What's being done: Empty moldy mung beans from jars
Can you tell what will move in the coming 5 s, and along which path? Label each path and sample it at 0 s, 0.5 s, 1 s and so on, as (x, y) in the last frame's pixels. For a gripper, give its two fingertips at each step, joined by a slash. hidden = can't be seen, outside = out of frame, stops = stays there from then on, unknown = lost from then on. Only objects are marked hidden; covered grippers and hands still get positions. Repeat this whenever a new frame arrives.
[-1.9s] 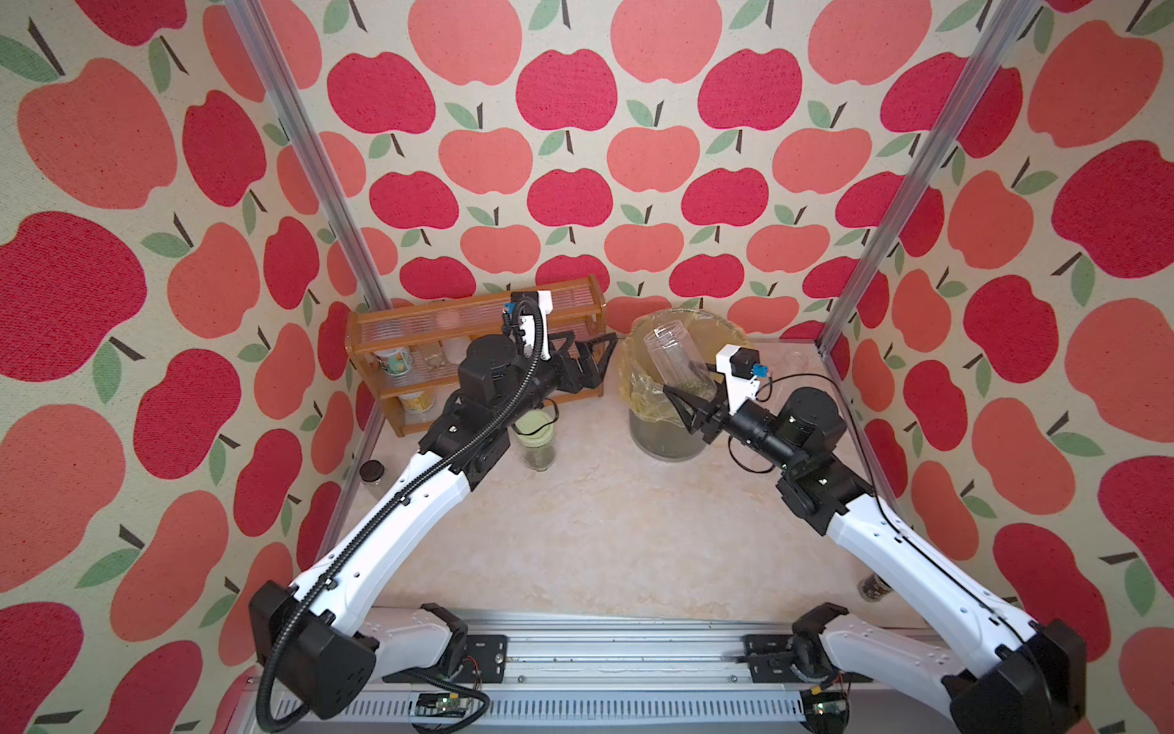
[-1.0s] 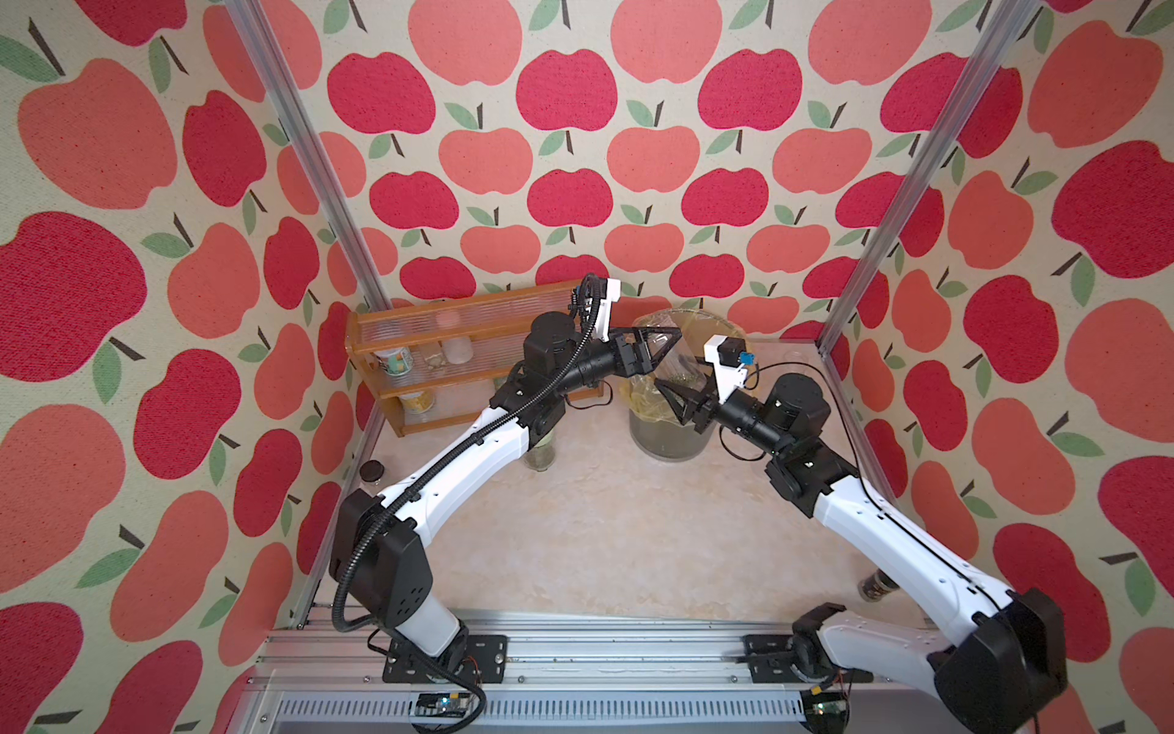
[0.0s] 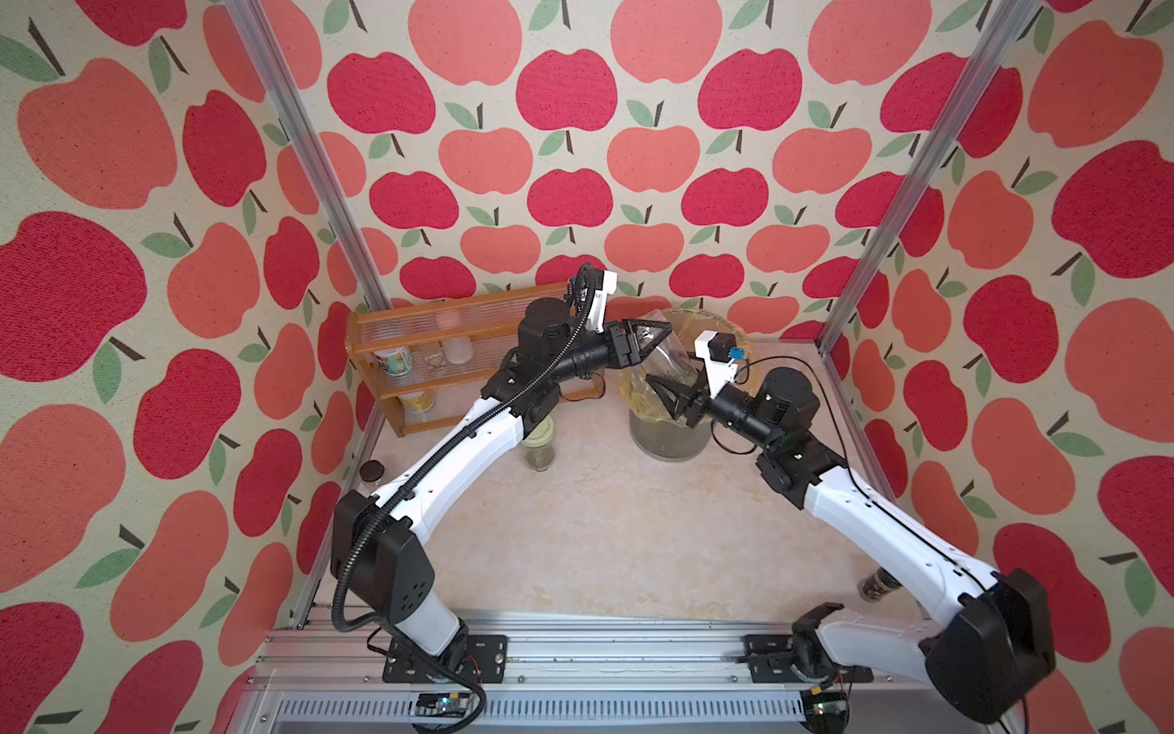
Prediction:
robot's left gripper: (649, 329)/(666, 327) (637, 317)/(651, 310) (636, 316)/(650, 307) (638, 313)/(652, 304) (642, 311)/(654, 302) (644, 311)/(656, 301) (645, 312)/(657, 301) (644, 315)/(655, 303) stops
robot's right gripper: (649, 376)/(671, 353) (650, 373)/(676, 344) (651, 369)/(681, 333) (645, 365)/(675, 331) (646, 362)/(675, 329) (643, 354)/(670, 322) stops

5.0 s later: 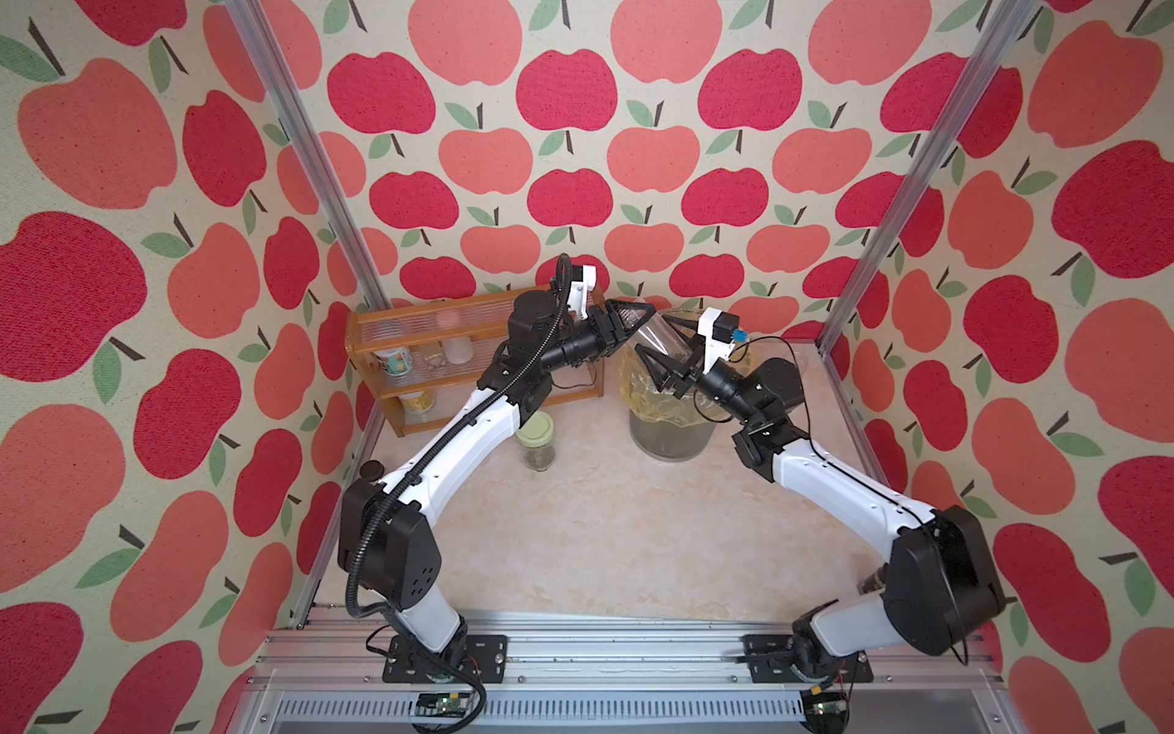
clear empty jar: (657, 338) (662, 336) (682, 331) (698, 334) (714, 328) (714, 333) (709, 340) (706, 343) (715, 343) (721, 342) (726, 341)
robot's left gripper: (641, 322)/(653, 310) (641, 323)/(653, 311) (672, 319)/(688, 305) (670, 319)/(694, 301) (621, 325)/(657, 317) (583, 329)/(630, 336) (567, 331)/(616, 342) (565, 337)/(614, 350) (564, 338)/(613, 352) (569, 333)/(617, 347) (578, 330)/(622, 338)
robot's right gripper: (638, 346)/(662, 318) (638, 344)/(659, 322) (667, 339)/(694, 322) (682, 343)/(710, 328) (699, 340)/(728, 331) (690, 344)/(720, 339) (698, 343)/(728, 338) (694, 348)/(724, 345) (704, 359)/(734, 358) (702, 336)/(731, 335) (716, 347)/(745, 343)

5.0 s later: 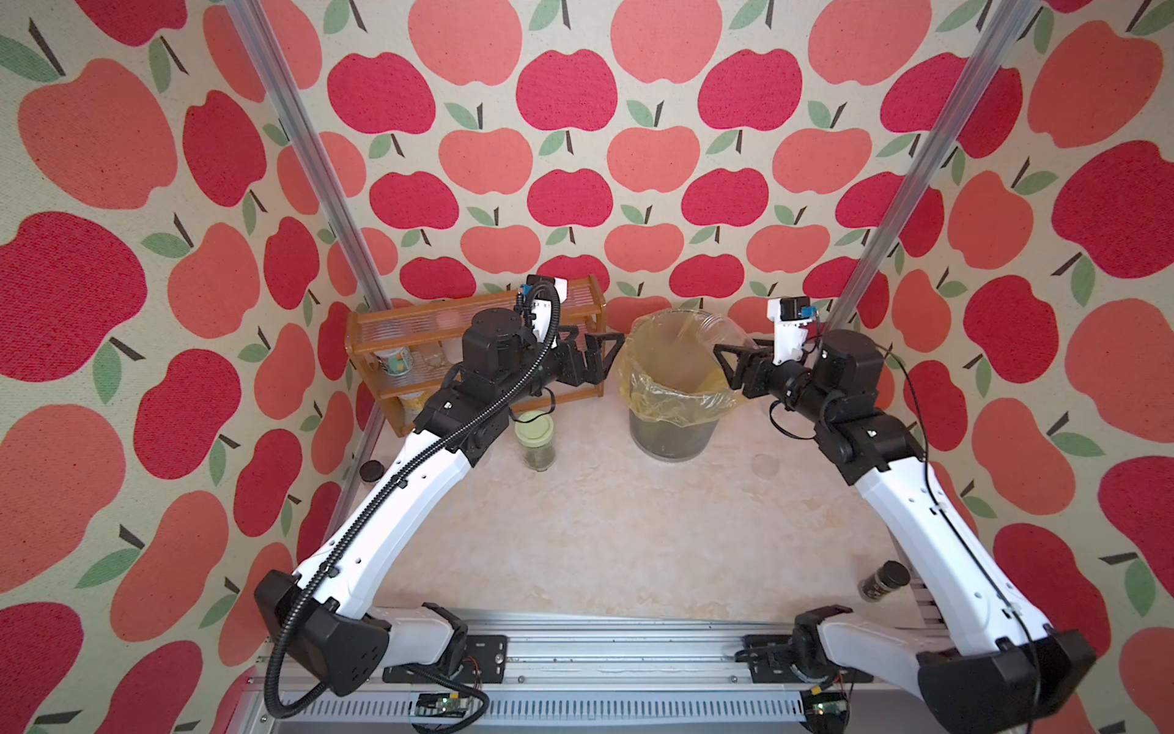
clear empty jar: (726, 341) (714, 359) (688, 358) (679, 363) (674, 365) (671, 365) (654, 357) (591, 355) (481, 380) (518, 396) (551, 402)
robot's left gripper: (578, 330)/(622, 338) (613, 334)/(648, 333) (641, 333)/(670, 329) (659, 333)/(682, 327) (664, 339)/(682, 335) (659, 337)/(676, 334) (648, 333)/(665, 330) (590, 316)/(614, 315) (461, 351)/(499, 350) (482, 385)/(516, 385) (537, 384)/(566, 386)
robot's right gripper: (716, 347)/(745, 343) (700, 368)/(726, 352) (667, 369)/(695, 344) (649, 374)/(677, 344) (648, 370)/(677, 341) (645, 369)/(673, 339) (640, 371)/(678, 334) (654, 367)/(696, 331) (674, 375)/(717, 344) (680, 382)/(722, 357) (698, 393)/(741, 369)

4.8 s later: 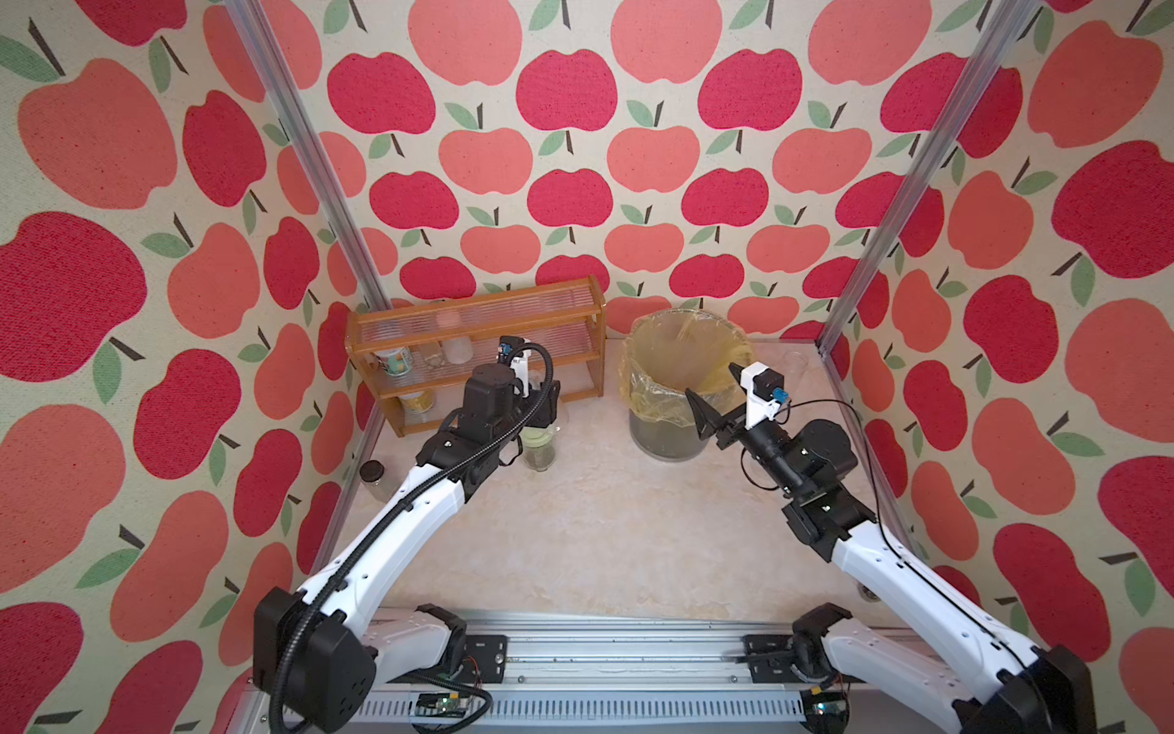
clear empty jar: (541, 406) (562, 400) (575, 402) stops
robot's left gripper: (526, 382)/(556, 384) (552, 375)/(580, 377) (565, 378)/(591, 380) (569, 389)/(595, 393) (576, 383)/(601, 390) (569, 384)/(601, 391) (565, 384)/(603, 393) (562, 384)/(601, 392) (552, 384)/(588, 392) (519, 417)/(559, 422) (521, 434)/(561, 437)
robot's right gripper: (688, 390)/(730, 366) (701, 407)/(745, 383) (712, 419)/(760, 393) (714, 425)/(763, 401) (717, 423)/(767, 401) (716, 425)/(767, 404) (717, 429)/(767, 409) (718, 432)/(767, 411) (724, 435)/(775, 413) (716, 443)/(763, 422) (713, 446)/(759, 424)

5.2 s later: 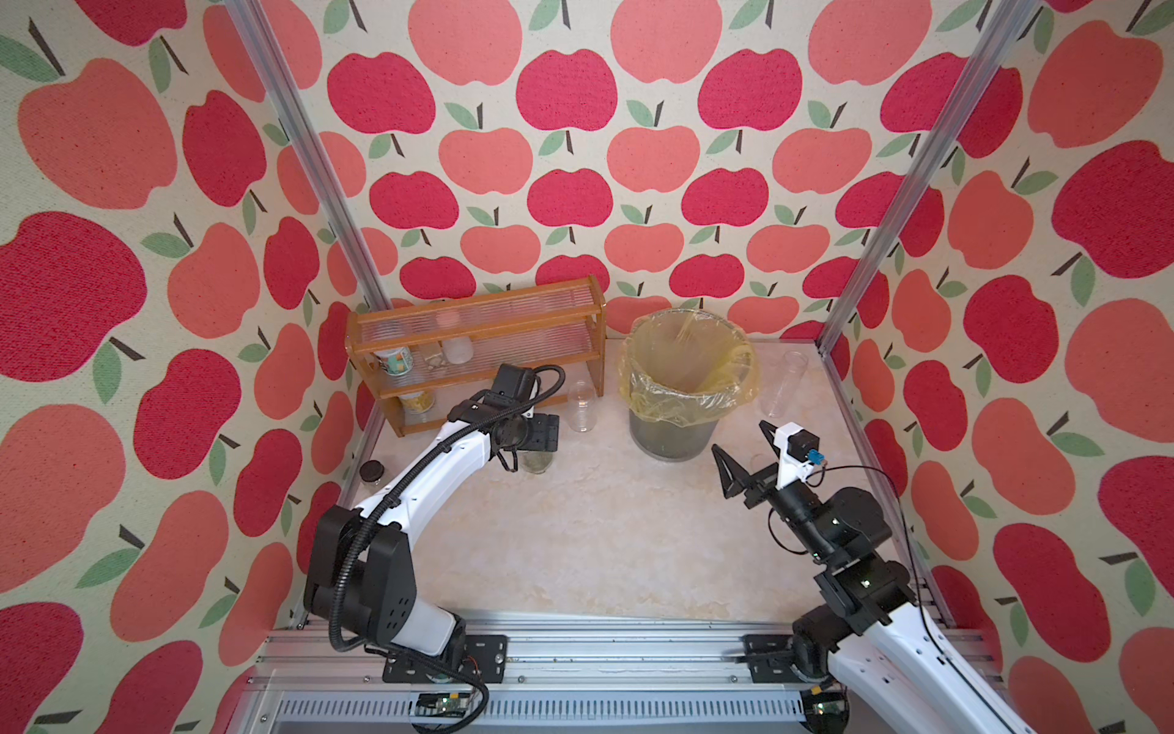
green-lidded jar of mung beans: (536, 444) (535, 446) (537, 448) (539, 448) (540, 448) (541, 448) (541, 448) (543, 440) (544, 424) (565, 375) (599, 339)
robot's left gripper: (514, 434)/(555, 436) (513, 432)/(554, 434) (514, 427)/(557, 429) (516, 434)/(558, 436) (520, 440)/(560, 444) (520, 439)/(559, 444) (521, 439)/(558, 443) (520, 435)/(558, 439) (518, 421)/(558, 426) (524, 372)/(566, 376) (572, 325)/(611, 330)
robot's right gripper: (713, 446)/(759, 424) (705, 445)/(750, 424) (703, 444)/(748, 424) (704, 444)/(748, 423) (706, 443)/(751, 423) (706, 443)/(750, 423) (706, 443)/(751, 423) (706, 444)/(751, 423) (695, 444)/(738, 420) (677, 426)/(713, 393) (651, 408)/(678, 363)

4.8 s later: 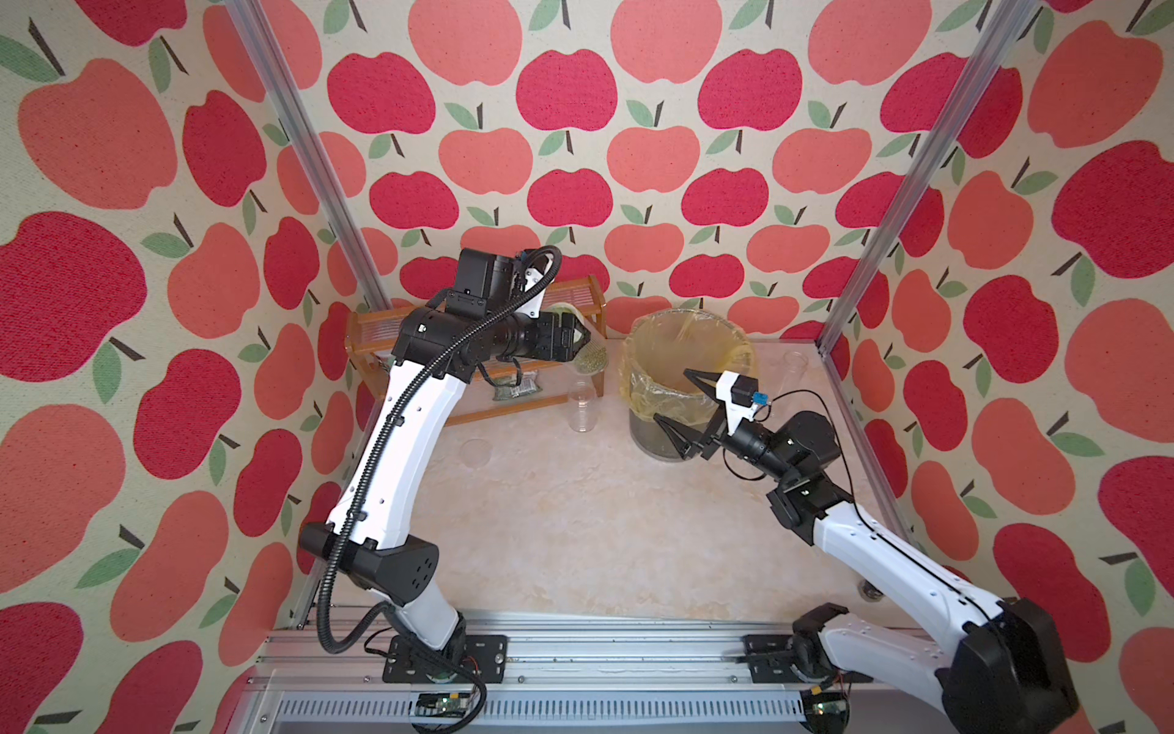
green-lidded jar of mung beans: (580, 341) (617, 341) (632, 346) (643, 345) (653, 343) stops
robot's left gripper: (548, 334)/(588, 338) (588, 332)/(626, 337) (600, 337)/(636, 342) (608, 335)/(642, 339) (620, 330)/(650, 332) (627, 337)/(656, 337) stops
robot's right gripper: (656, 415)/(685, 373) (657, 397)/(686, 353) (658, 395)/(685, 349) (647, 386)/(671, 341) (645, 377)/(668, 332) stops

